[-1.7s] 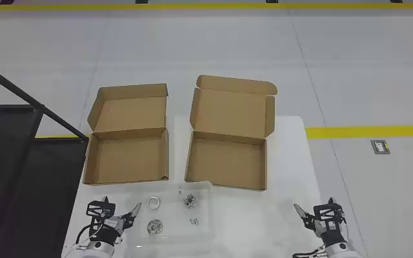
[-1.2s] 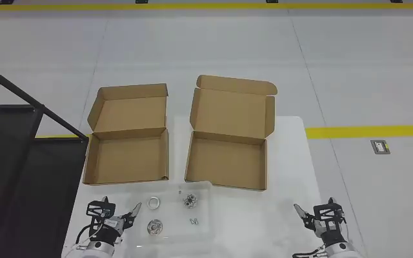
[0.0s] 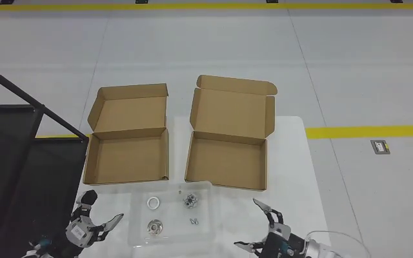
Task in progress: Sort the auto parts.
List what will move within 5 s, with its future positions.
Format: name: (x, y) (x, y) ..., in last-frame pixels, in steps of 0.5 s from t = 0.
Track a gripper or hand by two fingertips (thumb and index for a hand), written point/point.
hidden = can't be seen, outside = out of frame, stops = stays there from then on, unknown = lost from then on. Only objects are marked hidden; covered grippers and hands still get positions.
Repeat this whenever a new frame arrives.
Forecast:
round slotted metal part: (190, 201) (190, 201) (190, 201) (190, 201) hidden hidden hidden (170, 205) (174, 203) (181, 199) (187, 185)
robot's left gripper: (91, 191)/(125, 220) (92, 191)/(125, 221) (94, 197)/(125, 231) stops
robot's right gripper: (235, 247)/(256, 197) (233, 250)/(254, 197) (199, 244)/(198, 196) (189, 238)/(186, 191) (189, 232)/(179, 191) (190, 229)/(182, 190) (191, 217)/(188, 195) (171, 214)/(168, 196) (174, 220)/(169, 200) (181, 221)/(177, 202) (185, 187)/(187, 167)

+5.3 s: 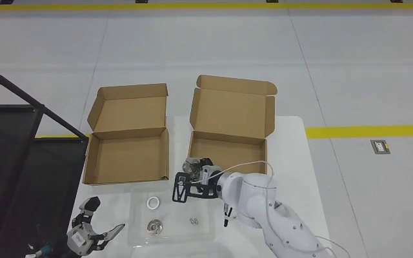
round slotted metal part: (191, 168) (203, 155) (213, 154) hidden (212, 154) hidden hidden hidden hidden (212, 154) (212, 154)
robot's left gripper: (94, 197)/(125, 230) (93, 196)/(124, 228) (94, 196)/(125, 229) (94, 196)/(125, 229) (94, 196)/(125, 229) (94, 196)/(125, 229) (94, 196)/(125, 229) (91, 194)/(124, 225) (86, 194)/(119, 224) stops
robot's right gripper: (187, 179)/(190, 160) (192, 166)/(198, 149) (199, 161)/(205, 147) (206, 161)/(212, 148) (202, 168)/(216, 142) (188, 158)/(204, 128) (178, 172)/(191, 134) (176, 182)/(184, 143) (173, 199)/(174, 158) (174, 210)/(166, 171) (172, 211)/(164, 172)

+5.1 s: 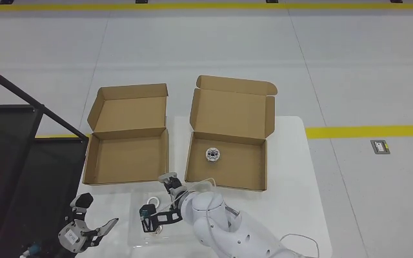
robot's right gripper: (172, 211)/(164, 172) (172, 211)/(165, 172) (175, 216)/(168, 178) (170, 221)/(166, 182) (170, 224)/(165, 185) (168, 226)/(164, 187) (169, 232)/(164, 194) (169, 231)/(165, 192) (171, 232)/(168, 193) (173, 230)/(176, 188) (173, 225)/(180, 184)

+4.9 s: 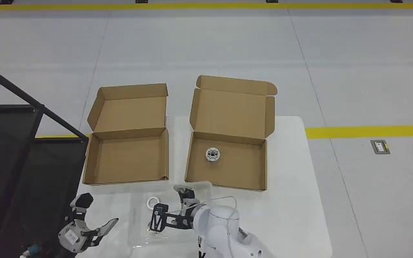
robot's right gripper: (173, 225)/(180, 184) (176, 231)/(184, 190) (174, 233)/(183, 191) (176, 240)/(188, 199) (177, 238)/(191, 198) (178, 240)/(193, 202) (183, 229)/(191, 212) (185, 231)/(192, 216) (184, 232)/(191, 217) (183, 233)/(190, 219) (188, 228)/(190, 224)

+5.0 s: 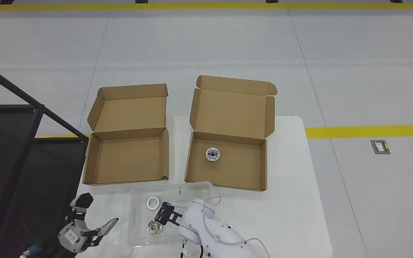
small metal bolt: hidden hidden (175, 213) (177, 207) (194, 197) (213, 179) (232, 161) (226, 163) (220, 164) stops
small metal bolt: hidden hidden (201, 211) (201, 214) (201, 219) (195, 220) (189, 222) (192, 223) (194, 223) (199, 220) hidden
robot's right gripper: (188, 228)/(190, 224) (181, 219)/(181, 218) (177, 215)/(178, 215) (173, 203)/(173, 202) (193, 197)/(193, 196) (220, 160)/(220, 160) (232, 162)/(233, 161) (235, 163)/(235, 163) (228, 165)/(240, 158) (220, 161)/(233, 151) (187, 214)/(198, 189)

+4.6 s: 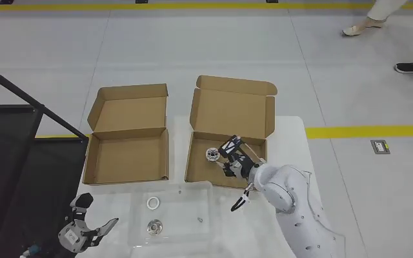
blue tote bag: hidden hidden hidden (401, 69) (374, 69) (347, 68) (320, 67) (294, 65) (268, 69) (243, 75) (232, 70)
human hand: outside outside outside outside outside outside (326, 16)/(331, 32) (287, 15)/(294, 31) (259, 22)/(266, 38) (233, 27)/(240, 44) (221, 23)/(228, 40)
robot's right gripper: (214, 166)/(227, 154) (182, 228)/(193, 194) (180, 237)/(195, 192) (178, 234)/(192, 199) (184, 236)/(196, 210) (187, 232)/(198, 214) (190, 232)/(200, 217) (193, 233)/(202, 219) (193, 229)/(201, 218) (189, 218)/(190, 218) (177, 208)/(177, 208)

